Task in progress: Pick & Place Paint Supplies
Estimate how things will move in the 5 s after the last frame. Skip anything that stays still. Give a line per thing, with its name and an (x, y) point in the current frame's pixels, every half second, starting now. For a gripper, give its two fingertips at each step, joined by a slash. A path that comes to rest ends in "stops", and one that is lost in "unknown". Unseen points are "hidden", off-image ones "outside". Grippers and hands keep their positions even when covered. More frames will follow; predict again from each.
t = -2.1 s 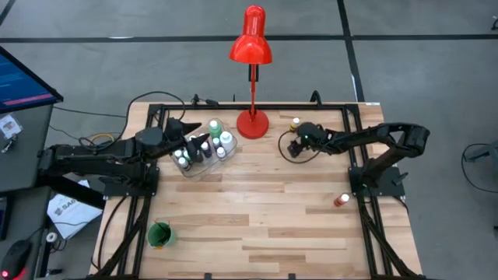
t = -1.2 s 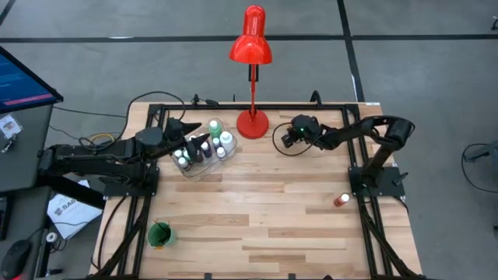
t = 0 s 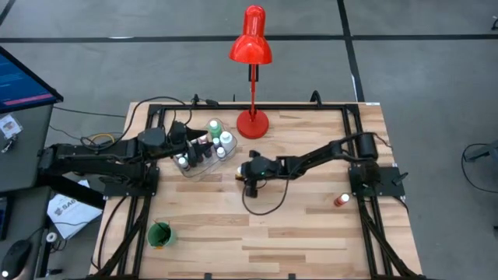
yellow paint bottle: (240, 173) (237, 179) (237, 180) (237, 180) (237, 180) (237, 180) (237, 180) (234, 169) (228, 150) (218, 150) (209, 151)
robot's left gripper: (208, 132)/(214, 142) (209, 135)/(214, 146) (212, 141)/(215, 153) (230, 158)/(230, 173) (241, 169)/(240, 183) (241, 172)/(241, 185) (242, 174)/(241, 183) (241, 175)/(241, 179) (230, 147)/(232, 152) (205, 138)/(208, 142) (207, 143)/(210, 147)
robot's right gripper: (238, 177)/(238, 172) (235, 185)/(236, 178) (239, 182)/(240, 168) (267, 172)/(268, 156) stops

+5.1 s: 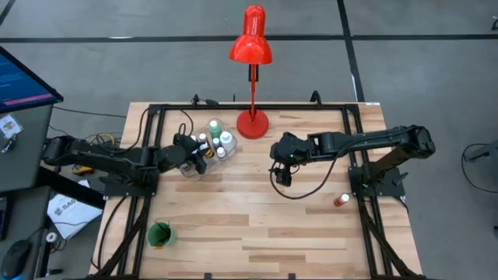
red paint bottle: (342, 200) (342, 200) (342, 200) (342, 200) (342, 200) (342, 200) hidden hidden hidden (331, 202) (325, 200)
robot's left gripper: (206, 144)/(209, 147) (211, 147)/(214, 151) (211, 147)/(215, 152) (214, 144)/(221, 153) (212, 135)/(219, 145) stops
robot's right gripper: (269, 170)/(272, 155) (269, 170)/(272, 155) (269, 170)/(272, 155) (279, 161)/(285, 148) (330, 186)/(343, 177) (340, 199)/(353, 191) (339, 203)/(352, 197) (342, 203)/(345, 202) (340, 209)/(343, 207) (330, 216)/(339, 208) (322, 208)/(332, 200)

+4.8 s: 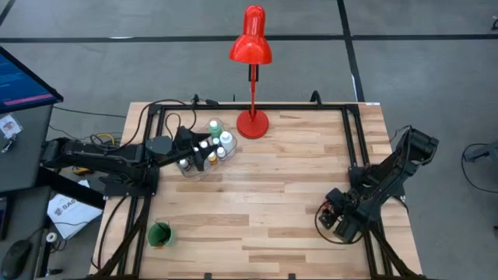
red paint bottle: (329, 206) (320, 190) (302, 190) (271, 176) (245, 163) (235, 165) (234, 164) (235, 164) (236, 163) (229, 160) (212, 158)
robot's left gripper: (212, 135)/(218, 145) (212, 135)/(218, 145) (213, 138)/(219, 148) (220, 151)/(220, 163) (226, 152)/(226, 165) (230, 158)/(229, 171) (232, 159)/(231, 172) (232, 160)/(232, 169) (233, 161)/(233, 166) (227, 154)/(228, 158) (200, 151)/(203, 154)
robot's right gripper: (324, 210)/(334, 202) (319, 201)/(327, 195) (313, 200)/(317, 196) (272, 181)/(274, 176) (247, 171)/(248, 164) (240, 170)/(241, 163) (240, 170)/(241, 163) (240, 169)/(241, 162) (241, 170)/(242, 161) (262, 170)/(264, 157) (273, 175)/(276, 162)

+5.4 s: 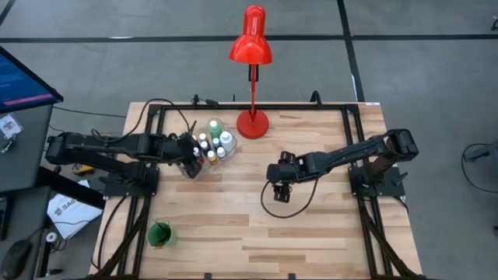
red paint bottle: (198, 156) (203, 161) stops
robot's left gripper: (196, 153)/(199, 156) (199, 157)/(202, 161) (202, 160)/(205, 165) (205, 160)/(211, 169) (211, 152)/(216, 162) (193, 123)/(192, 129) (169, 116)/(170, 123) (178, 131)/(178, 139) (191, 149)/(191, 157) (196, 159)/(194, 168) (196, 157)/(194, 166)
robot's right gripper: (273, 185)/(276, 172) (272, 186)/(274, 173) (271, 185)/(274, 173) (269, 188)/(272, 175) (273, 159)/(276, 146) (331, 122)/(330, 110) (373, 129)/(368, 116) (339, 157)/(332, 144) (335, 176)/(326, 162) (326, 174)/(319, 160) (319, 179)/(313, 166)

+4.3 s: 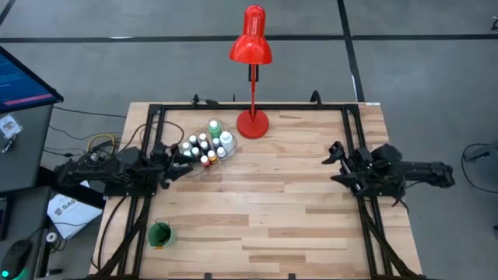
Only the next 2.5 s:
robot's right gripper: (331, 177)/(323, 163) (321, 177)/(315, 163) (317, 179)/(312, 167) stops

